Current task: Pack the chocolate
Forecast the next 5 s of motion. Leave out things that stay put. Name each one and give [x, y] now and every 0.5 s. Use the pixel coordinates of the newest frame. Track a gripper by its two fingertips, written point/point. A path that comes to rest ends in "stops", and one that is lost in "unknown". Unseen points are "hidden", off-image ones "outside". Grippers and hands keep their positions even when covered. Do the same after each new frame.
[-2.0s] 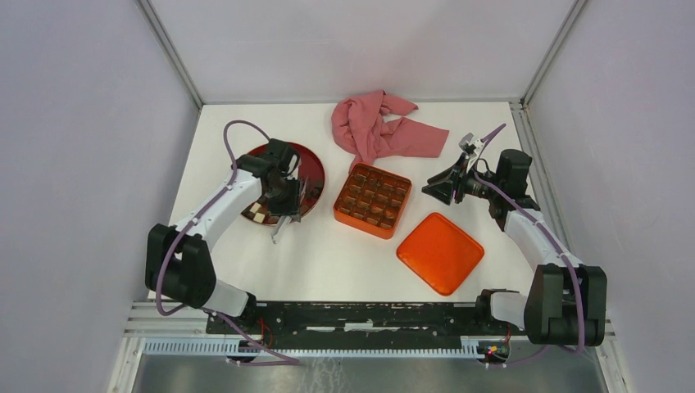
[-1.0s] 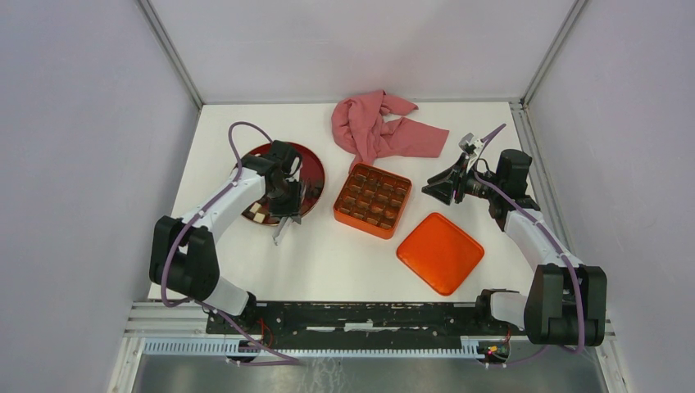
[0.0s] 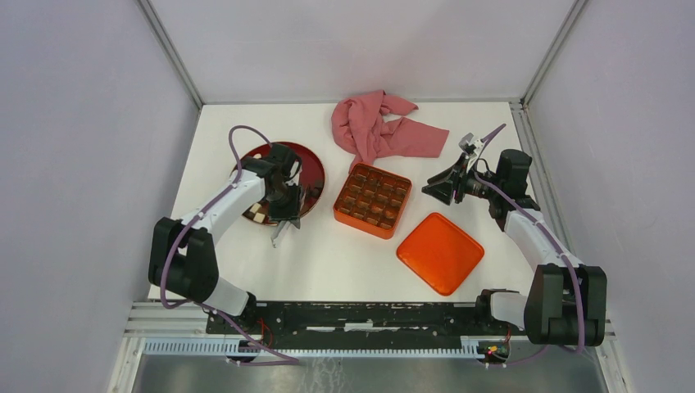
metal tongs: [290, 216] [290, 217] [289, 215] [287, 212] [299, 211] [315, 210] [332, 209] [352, 209] [360, 206] stops
dark chocolate piece: [308, 192] [308, 192] [306, 190] [302, 185] [317, 181] [339, 178] [360, 174] [378, 178] [384, 179] stops
robot's left gripper: [289, 226]/[299, 226] [290, 228]/[298, 228] [288, 226]/[297, 226] [286, 223]/[295, 223] [286, 217]/[294, 217] [294, 211]/[302, 211] [330, 213]/[337, 214] [355, 220]/[362, 222] [360, 215]/[368, 216] stops

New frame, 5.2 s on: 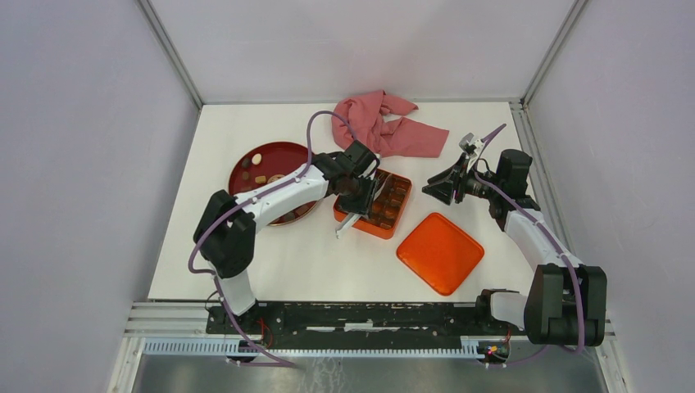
metal tongs: [364, 204] [363, 199] [318, 198] [286, 198] [280, 196] [280, 192] [280, 191] [280, 193] [281, 193] [283, 191] [291, 190]
robot's left gripper: [361, 215]/[370, 218] [360, 209]/[368, 211] [306, 198]/[313, 198] [282, 208]/[290, 208] [277, 210]/[286, 211] [274, 205]/[284, 205] [275, 206]/[285, 206] [276, 208]/[287, 208] [277, 209]/[286, 210] [281, 204]/[291, 205] [287, 198]/[296, 198]

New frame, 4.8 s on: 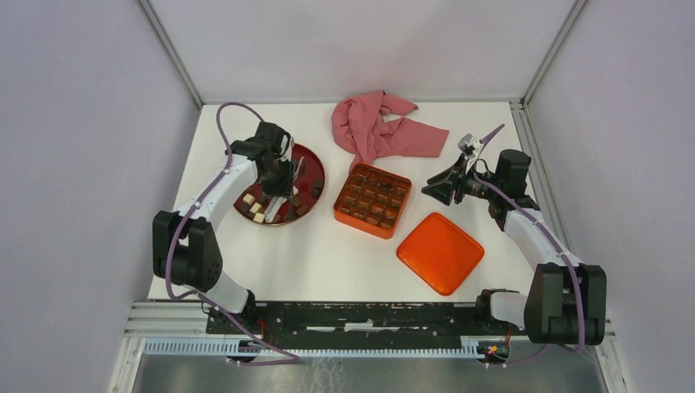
metal tongs: [285, 190] [317, 193] [353, 199] [371, 209] [375, 208] [376, 208] [378, 208] [378, 208] [378, 208] [376, 201] [318, 199]
dark chocolate piece: [299, 163] [341, 159] [383, 160] [399, 176] [400, 177] [400, 179] [401, 182] stops
robot's left gripper: [283, 199]/[293, 199] [308, 198]/[316, 198] [358, 207]/[365, 209] [371, 218]/[379, 220] [374, 217]/[383, 219] [377, 216]/[385, 219] [376, 217]/[384, 220] [375, 217]/[383, 219] [375, 216]/[384, 219] [375, 210]/[384, 212] [315, 204]/[325, 206]

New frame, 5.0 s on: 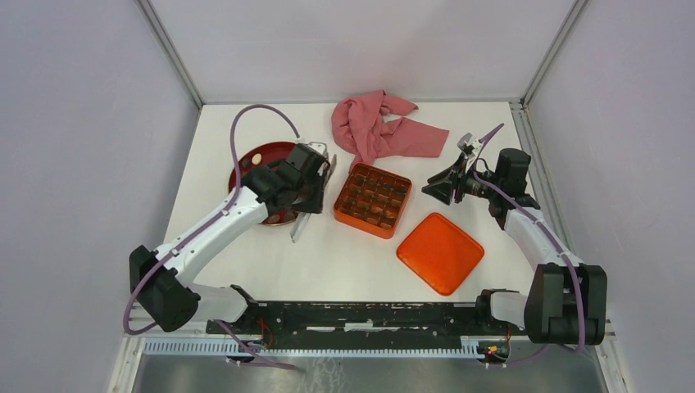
metal tongs: [314, 199] [279, 200] [272, 203] stops
robot's left gripper: [311, 205]/[321, 206] [275, 208]/[286, 209] [268, 212]/[279, 212] [260, 215]/[271, 215] stops

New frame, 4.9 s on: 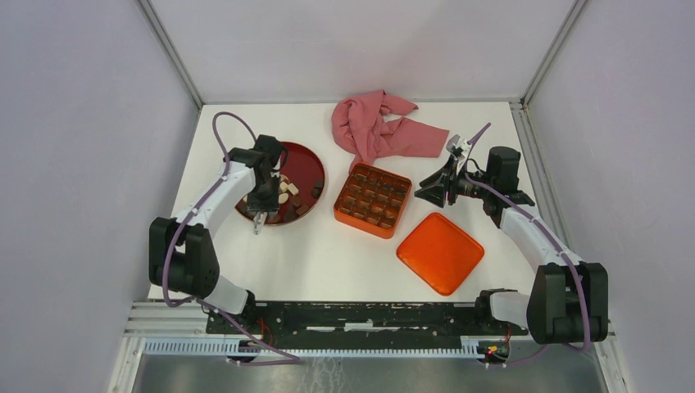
metal tongs: [267, 201] [268, 199] [311, 203] [335, 207] [335, 208] [335, 208] [334, 205] [321, 197] [286, 206] [272, 208] [271, 208]
white chocolate piece: hidden [279, 172] [335, 165] [358, 175] [354, 180] [353, 184] stops
robot's left gripper: [261, 216]/[270, 217] [268, 206]/[277, 206] [317, 212]/[324, 212] [338, 218]/[346, 219] [335, 216]/[343, 217] [334, 217]/[343, 218] [335, 216]/[344, 218] [319, 201]/[327, 202] [282, 217]/[291, 217] [268, 217]/[278, 218] [266, 220]/[275, 220]

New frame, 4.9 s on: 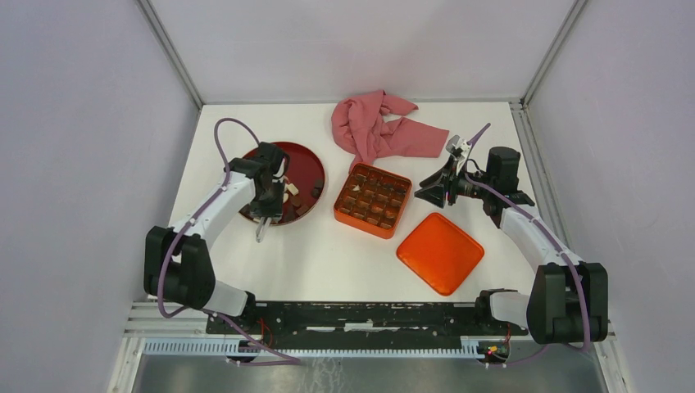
robot's left gripper: [265, 219]/[275, 220] [266, 217]/[277, 218] [268, 215]/[279, 216] [269, 215]/[279, 215] [269, 212]/[279, 213] [266, 207]/[276, 208] [268, 206]/[278, 207] [279, 208]/[288, 208] stops
robot's right gripper: [415, 192]/[420, 184] [415, 192]/[420, 184] [415, 192]/[420, 184] [415, 192]/[420, 184] [415, 192]/[420, 184] [415, 192]/[420, 184] [409, 199]/[416, 182] [393, 172]/[397, 156] [388, 175]/[392, 164] [388, 178]/[389, 173] [389, 171]/[389, 171]

